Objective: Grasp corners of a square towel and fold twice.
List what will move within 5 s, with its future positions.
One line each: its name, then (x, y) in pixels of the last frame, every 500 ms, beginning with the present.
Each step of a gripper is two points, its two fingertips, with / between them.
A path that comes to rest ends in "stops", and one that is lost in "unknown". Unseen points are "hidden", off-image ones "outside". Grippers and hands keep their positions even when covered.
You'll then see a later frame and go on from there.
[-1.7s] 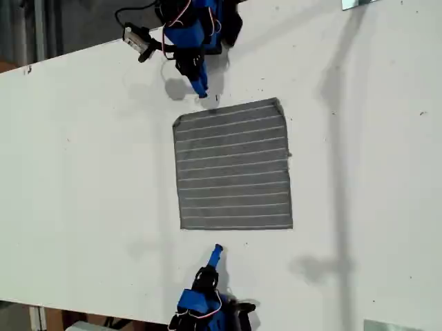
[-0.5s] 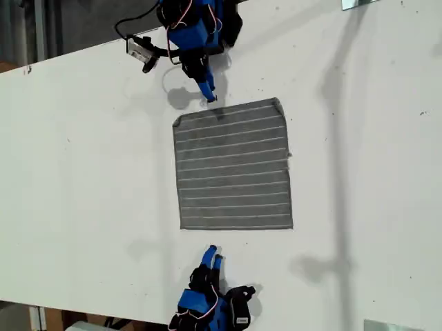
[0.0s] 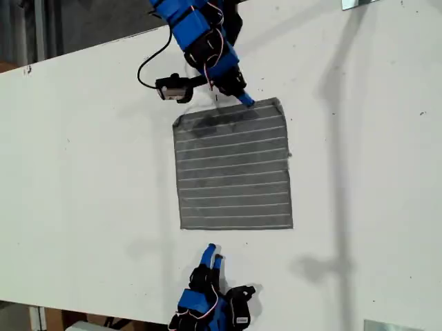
robot's left gripper: (220, 253)/(217, 246) (220, 253)/(217, 246) (220, 253)/(217, 246) (220, 253)/(217, 246) (220, 253)/(217, 246) (220, 253)/(217, 246) (221, 251)/(219, 245) (237, 241)/(238, 234) (276, 232)/(280, 223) (291, 215)/(297, 205) (288, 211)/(288, 210)
robot's right gripper: (243, 93)/(240, 79) (279, 88)/(272, 73) (275, 103)/(268, 88) (271, 99)/(264, 84) (273, 99)/(267, 84) (275, 107)/(269, 94) (275, 114)/(275, 113) stops

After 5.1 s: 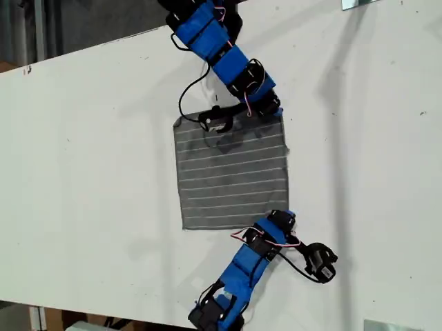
gray striped towel: (232, 167) (229, 167) (231, 169) (229, 170) (219, 171) (213, 171) (211, 167) (213, 160) stops
robot's left gripper: (287, 213)/(287, 213) (280, 220)/(280, 220) (280, 218)/(281, 218) (269, 225)/(269, 225) (226, 223)/(226, 223) (203, 228)/(203, 228) (198, 228)/(198, 228) (214, 234)/(214, 233) (214, 226)/(215, 221) (215, 207)/(218, 195) (212, 208)/(216, 196)
robot's right gripper: (275, 113)/(275, 112) (273, 113)/(273, 113) (272, 114)/(272, 113) (257, 114)/(256, 114) (224, 119)/(224, 118) (199, 118)/(199, 117) (196, 114)/(196, 113) (222, 104)/(222, 104) (223, 104)/(223, 103) stops

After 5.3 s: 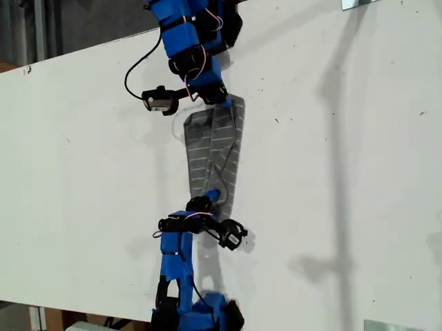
gray striped towel: (213, 159) (213, 159) (213, 161) (214, 165) (212, 170) (210, 174) (210, 175) (211, 175) (212, 174) (212, 174) (209, 166)
robot's left gripper: (213, 203)/(216, 191) (211, 198)/(211, 198) (213, 208)/(213, 207) (219, 222)/(219, 222) (207, 229)/(207, 229) (206, 230)/(206, 230) (212, 235)/(212, 235) (212, 231)/(212, 231) (212, 233)/(218, 220) (203, 243)/(209, 227) (205, 242)/(210, 226)
robot's right gripper: (227, 105)/(226, 104) (227, 105)/(226, 104) (229, 103)/(229, 103) (226, 103)/(226, 103) (215, 117)/(215, 117) (212, 119)/(211, 119) (222, 116)/(222, 115) (221, 112)/(220, 112) (221, 112)/(215, 99) (212, 108)/(206, 92) (209, 110)/(202, 93)

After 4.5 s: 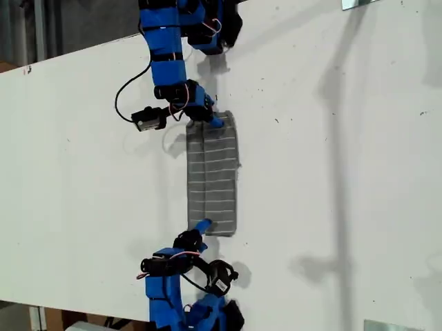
gray striped towel: (212, 174) (209, 165) (207, 156) (204, 150) (204, 157) (203, 163) stops
robot's left gripper: (204, 243)/(209, 227) (205, 242)/(211, 226) (210, 244)/(215, 228) (219, 242)/(223, 226) (217, 242)/(220, 226) (213, 241)/(216, 224) (212, 242)/(215, 225) (212, 242)/(215, 225) (212, 242)/(215, 225) (212, 244)/(214, 225) (210, 259)/(206, 245)
robot's right gripper: (212, 108)/(206, 92) (209, 111)/(202, 95) (212, 124)/(211, 122) (202, 96)/(202, 95) (191, 111)/(191, 110) (189, 158)/(189, 158) (191, 169)/(191, 169) (176, 171)/(167, 154) (175, 133)/(174, 128) (204, 94)/(205, 90) (211, 87)/(213, 82)

